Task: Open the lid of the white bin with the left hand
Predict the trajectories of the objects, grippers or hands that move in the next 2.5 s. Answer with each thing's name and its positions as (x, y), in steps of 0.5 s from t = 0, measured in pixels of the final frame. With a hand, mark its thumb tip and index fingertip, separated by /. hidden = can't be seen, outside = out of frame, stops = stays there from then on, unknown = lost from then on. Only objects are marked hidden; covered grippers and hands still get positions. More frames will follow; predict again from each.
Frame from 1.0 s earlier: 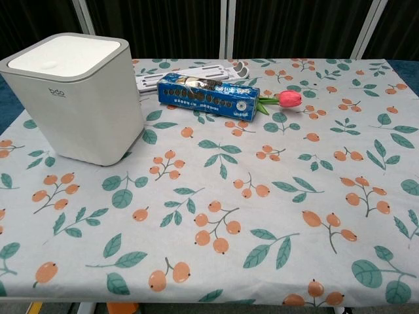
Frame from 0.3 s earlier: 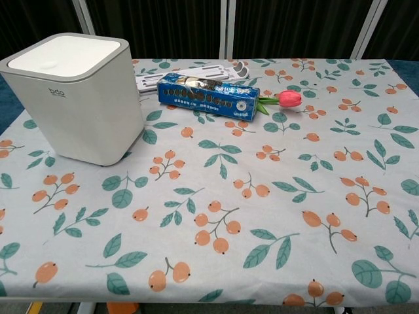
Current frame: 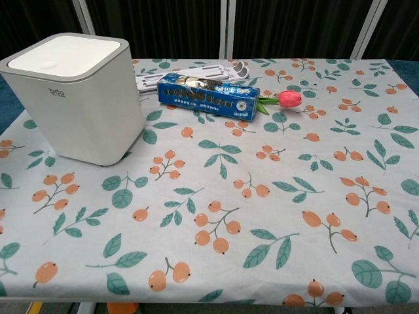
white bin lid: (65, 56) (65, 56) (65, 56) (72, 57) (75, 33) (81, 24)
black robot hand: outside (50, 69)/(92, 42) (40, 22)/(77, 48) (46, 47)/(75, 71) outside outside

